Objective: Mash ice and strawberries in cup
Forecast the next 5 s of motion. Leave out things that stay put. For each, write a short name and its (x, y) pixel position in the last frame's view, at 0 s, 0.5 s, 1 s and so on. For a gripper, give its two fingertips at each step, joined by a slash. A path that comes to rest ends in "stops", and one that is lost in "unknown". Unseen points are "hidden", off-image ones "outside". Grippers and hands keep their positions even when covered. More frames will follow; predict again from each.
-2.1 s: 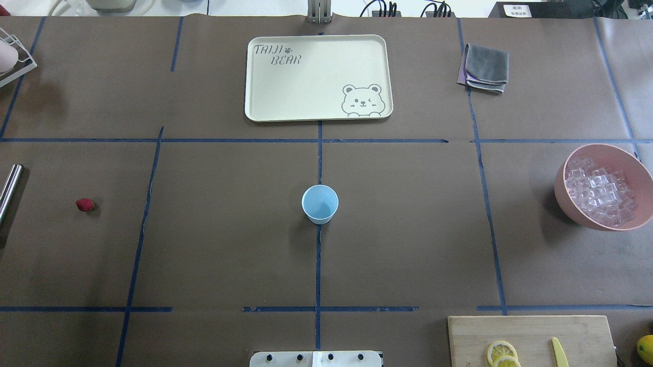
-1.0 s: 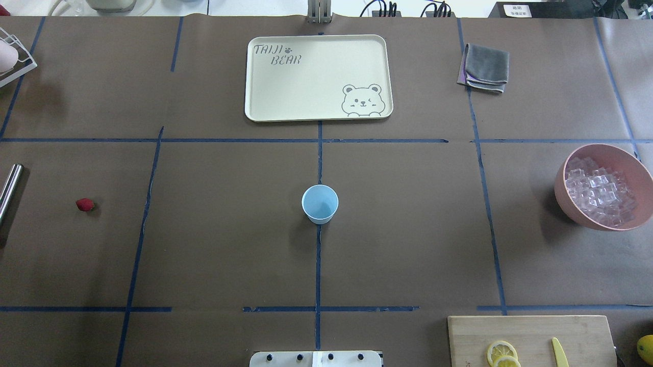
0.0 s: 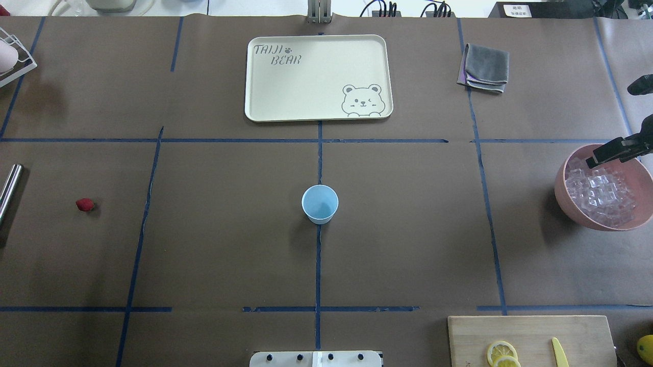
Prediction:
clear ice cube: (591, 183) (591, 183) (591, 183) (591, 181) (587, 169) (532, 145) (468, 131) (362, 168) hidden hidden hidden
robot's right gripper: (587, 165)/(617, 160) (583, 177)/(609, 171) (583, 182)/(606, 177) (588, 182)/(598, 180) (591, 166)/(601, 164) (561, 123)/(572, 122) (454, 129)/(466, 129) (353, 168)/(365, 169) (312, 204)/(324, 205) (311, 202)/(323, 204) (311, 198)/(325, 200)

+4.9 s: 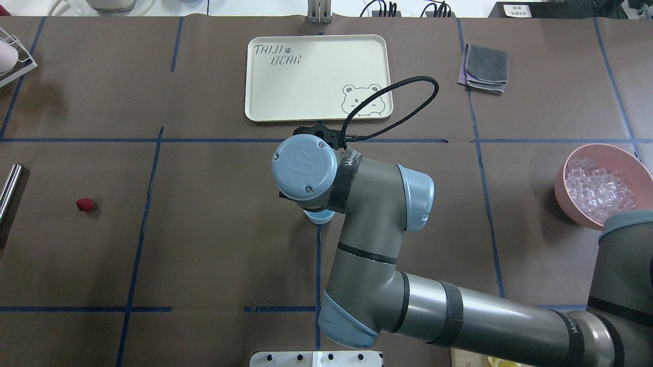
clear ice cube: (601, 203) (601, 203) (601, 203) (601, 203) (601, 203) (601, 203) (601, 203) (601, 203) (601, 203) (547, 181) (489, 158)
robot's right gripper: (312, 199)/(324, 200) (301, 194)/(335, 198) (352, 155)/(394, 158) (497, 147)/(540, 141) (588, 181)/(628, 173) (603, 197)/(637, 190) (598, 199)/(627, 193) (594, 203)/(615, 198) (600, 203)/(609, 201) (596, 185)/(606, 183) (504, 142)/(515, 141)

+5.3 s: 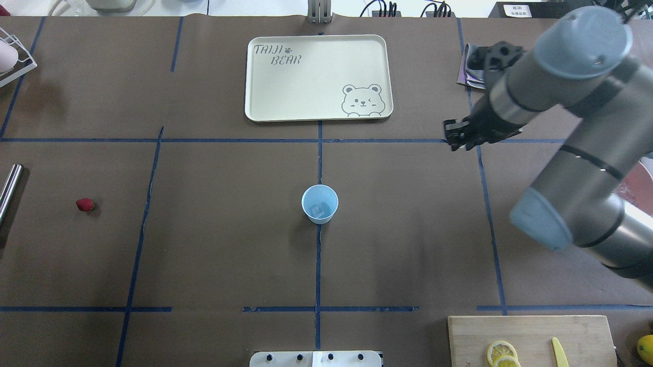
clear ice cube: (455, 144) hidden hidden hidden hidden (324, 210) stops
robot's right gripper: (421, 152)/(432, 152) (333, 180)/(345, 181) (319, 198)/(330, 199) (311, 202)/(334, 204) (316, 184)/(358, 188) (424, 150)/(467, 147) (536, 158)/(577, 150) (591, 184)/(631, 177) (594, 187)/(628, 181) (592, 188)/(620, 183) (598, 191)/(614, 188)

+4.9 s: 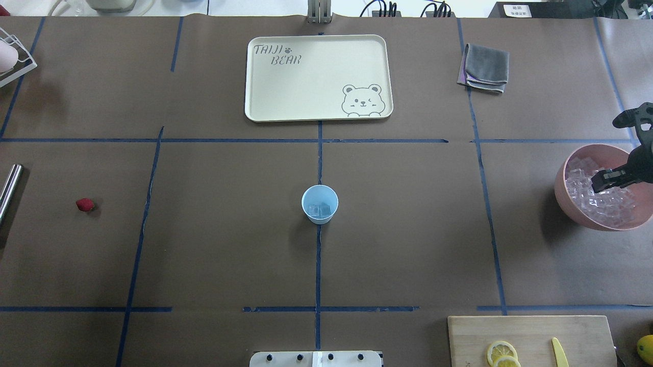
clear ice cube: (605, 190) (605, 188) (581, 173) (506, 152) (407, 171) (353, 185) (339, 196) (324, 207) stops
robot's right gripper: (595, 190)/(616, 186) (600, 192)/(612, 190) (596, 176)/(608, 174) (486, 149)/(498, 149) (366, 174)/(379, 175) (317, 190)/(329, 192) (308, 195)/(330, 198) (299, 183)/(343, 189) (386, 116)/(429, 116) (561, 71)/(603, 62) outside

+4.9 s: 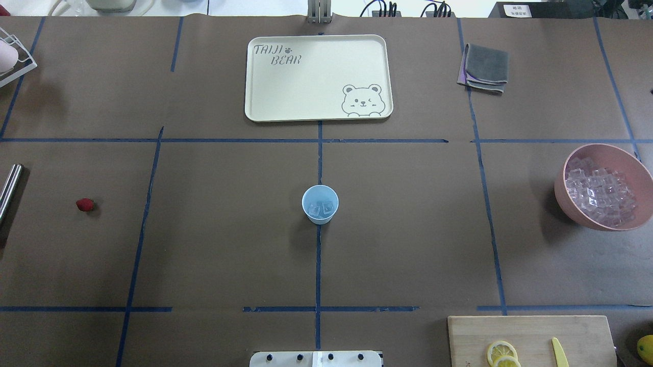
red strawberry: (86, 205) (86, 205) (86, 205) (86, 205) (86, 205) (86, 205) (86, 205) (86, 204) (87, 203) (88, 201) (106, 184)
robot's left gripper: outside outside outside outside (20, 160)/(58, 167) (59, 184)/(95, 189) (66, 193)/(100, 199) (69, 196)/(102, 201) (80, 200)/(95, 203) (87, 197)/(99, 199) (106, 179)/(120, 181)

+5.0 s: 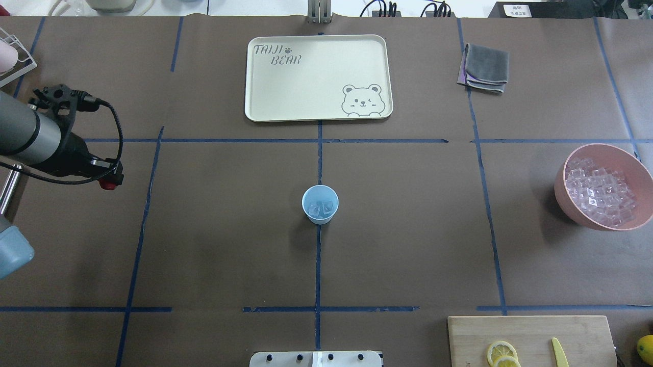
red strawberry: (107, 183) (182, 170) (291, 185) hidden (321, 213) stops
robot's left gripper: (107, 178)/(122, 180) (187, 168)/(204, 168) (286, 182)/(302, 180) (316, 194)/(331, 192) (312, 197)/(336, 194) (293, 196)/(337, 191) (182, 153)/(227, 160) (6, 107)/(51, 121) outside outside outside

